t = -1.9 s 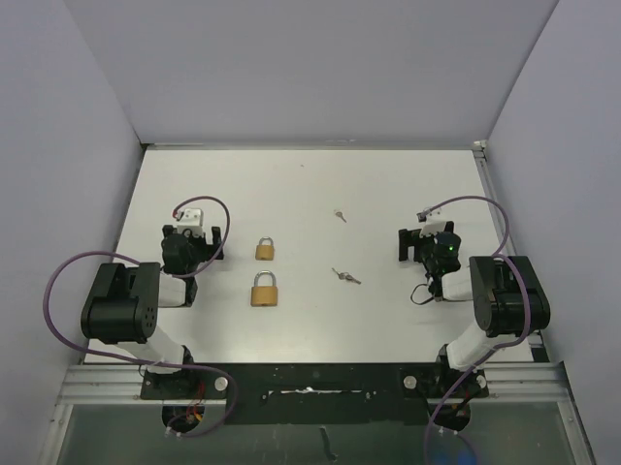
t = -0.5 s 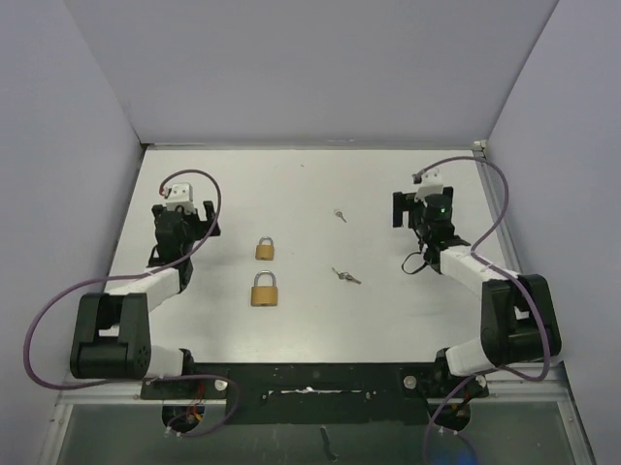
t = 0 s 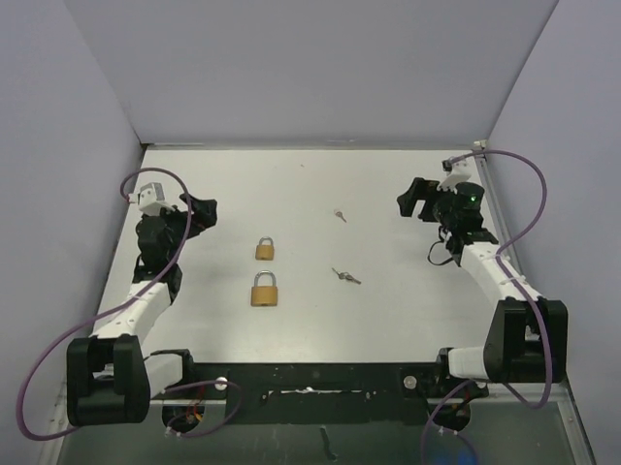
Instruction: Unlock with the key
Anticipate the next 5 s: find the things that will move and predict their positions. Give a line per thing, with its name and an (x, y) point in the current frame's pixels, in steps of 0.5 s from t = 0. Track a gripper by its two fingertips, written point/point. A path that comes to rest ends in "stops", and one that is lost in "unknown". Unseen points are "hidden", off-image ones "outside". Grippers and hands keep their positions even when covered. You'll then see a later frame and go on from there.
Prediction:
small silver key: (340, 215) (340, 215) (340, 215) (339, 216) (336, 219) (333, 219) (330, 208) (327, 199) (326, 200) (325, 208) (326, 212)
robot's left gripper: (188, 212)/(214, 201) (213, 219)/(238, 209) (232, 221)/(256, 215) (231, 225)/(256, 219) (230, 225)/(255, 219) (231, 224)/(257, 218) (257, 217)/(279, 216) (289, 218)/(305, 222) (312, 216)/(333, 230) (307, 210)/(327, 222) (311, 210)/(330, 223)
robot's right gripper: (398, 199)/(428, 200) (343, 201)/(369, 195) (334, 214)/(354, 209) (326, 213)/(342, 208) (330, 214)/(335, 213) (331, 213)/(333, 213) (331, 196)/(333, 195) (329, 192)/(330, 191) (326, 195)/(328, 194) (326, 202)/(327, 202) (327, 207)/(329, 207)

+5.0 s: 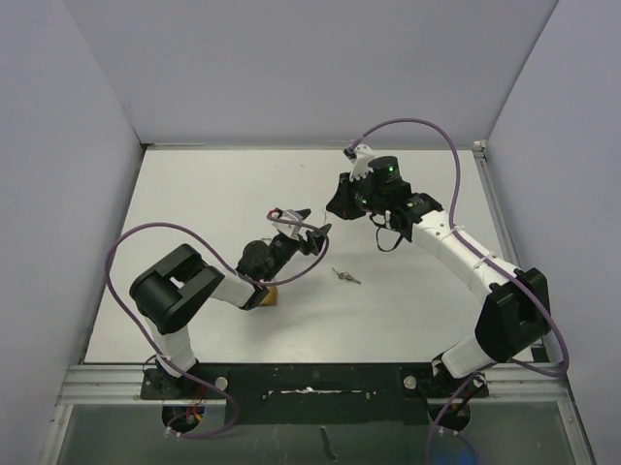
small silver key: (326, 212) (327, 212) (326, 215) (325, 217) (310, 212) (316, 222) (329, 237) (332, 241) (332, 243) (333, 244) (339, 241)
robot's left gripper: (311, 211)/(330, 223) (317, 210)/(328, 218) (319, 211)/(326, 216) (326, 216)/(327, 217) (313, 216)/(314, 217) (317, 228)/(318, 229) (329, 245)/(329, 246) (332, 249)/(332, 250) (334, 251)/(334, 251) (334, 250)/(335, 252) (309, 240)/(323, 251)
robot's right gripper: (327, 207)/(329, 207) (329, 208)/(330, 207) (329, 207)/(331, 207) (330, 209)/(331, 209) (343, 208)/(357, 206) (356, 222)/(373, 217) (349, 226)/(356, 222) (341, 233)/(347, 229) (332, 242)/(337, 238) (333, 241)/(334, 240) (338, 236)/(340, 235)

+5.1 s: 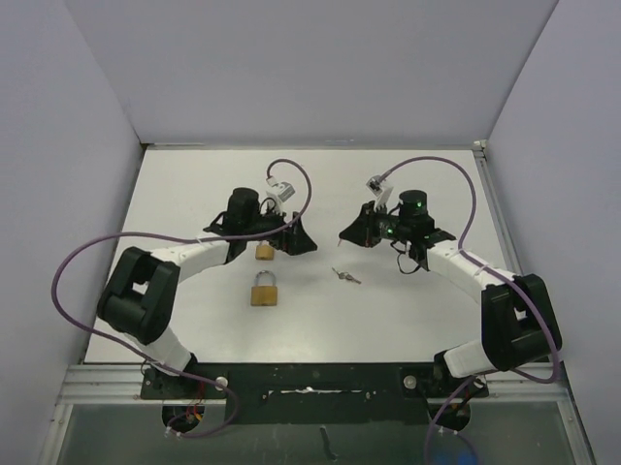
robot's left gripper: (299, 237)/(317, 247) (255, 238)/(285, 236) (246, 246)/(276, 243) (246, 250)/(276, 245) (246, 256)/(276, 251) (249, 258)/(278, 253) (258, 257)/(287, 253) (267, 261)/(296, 258) (263, 249)/(293, 250) (252, 236)/(281, 242) (255, 239)/(282, 244)

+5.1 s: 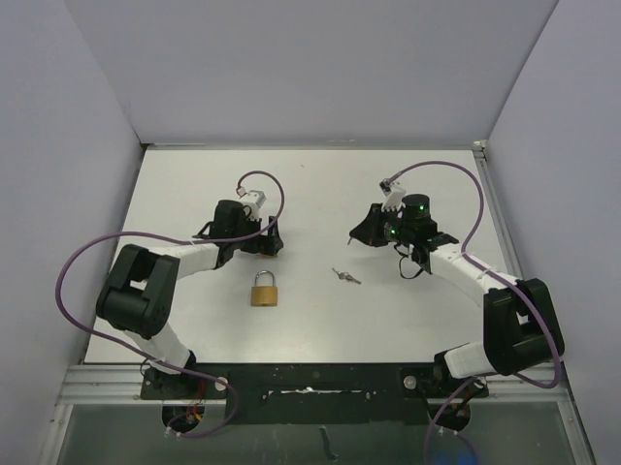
robot's left gripper: (256, 240)/(282, 245) (258, 244)/(285, 248) (259, 246)/(286, 250) (267, 249)/(295, 258) (269, 247)/(297, 256) (269, 245)/(298, 255) (262, 248)/(290, 256) (266, 250)/(290, 257) (269, 251)/(289, 257) (271, 252)/(285, 256) (283, 248)/(296, 254)

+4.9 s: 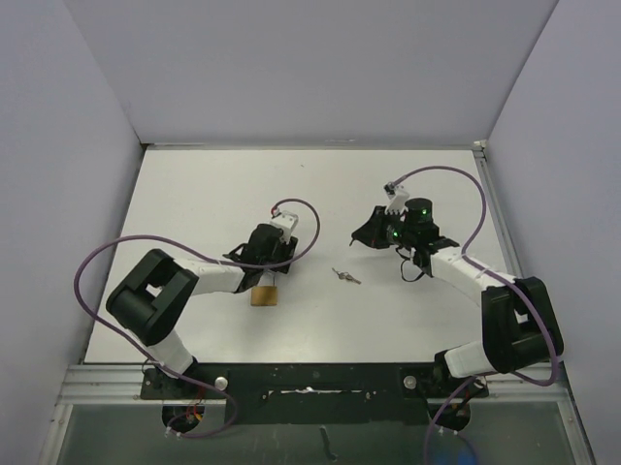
small brass padlock: hidden (306, 242) (317, 249) (325, 255) (326, 254) (326, 253) (326, 252) stops
small silver key: (353, 239) (350, 237) (348, 227) (343, 236) stops
robot's left gripper: (277, 251)/(290, 257) (301, 239)/(312, 248) (316, 244)/(324, 256) (325, 248)/(332, 263) (325, 247)/(332, 261) (325, 245)/(332, 259) stops
robot's right gripper: (354, 234)/(356, 234) (351, 232)/(353, 232) (351, 221)/(353, 221) (343, 231)/(345, 231) (348, 232)/(350, 232) (345, 236)/(347, 236) stops

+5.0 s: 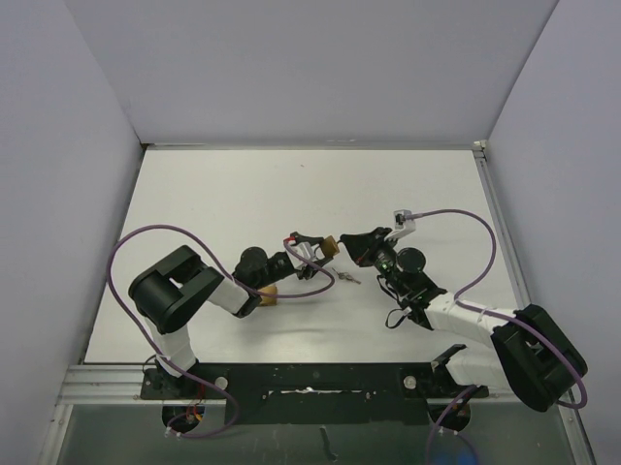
small brass padlock: (326, 248) (328, 245) (330, 245) (332, 245) (332, 245) (332, 244) (324, 244) (313, 243) (306, 239) (308, 236) (311, 242)
small silver key: (341, 240) (343, 238) (345, 238) (347, 239) (348, 239) (348, 239) (355, 238) (366, 237) (360, 241) stops
robot's left gripper: (325, 241)/(333, 256) (327, 238)/(334, 252) (329, 237)/(336, 252) (331, 238)/(337, 253) (332, 237)/(338, 253) (331, 236)/(337, 251) (333, 235)/(339, 251) (310, 237)/(319, 250) (302, 234)/(310, 246) (304, 233)/(312, 241) (305, 245)/(313, 251)
robot's right gripper: (342, 236)/(344, 236) (344, 233)/(346, 233) (347, 234)/(349, 233) (350, 235)/(352, 234) (351, 235)/(352, 235) (350, 233)/(351, 233) (358, 233)/(360, 233) (368, 232)/(370, 232) (359, 236)/(361, 236) stops

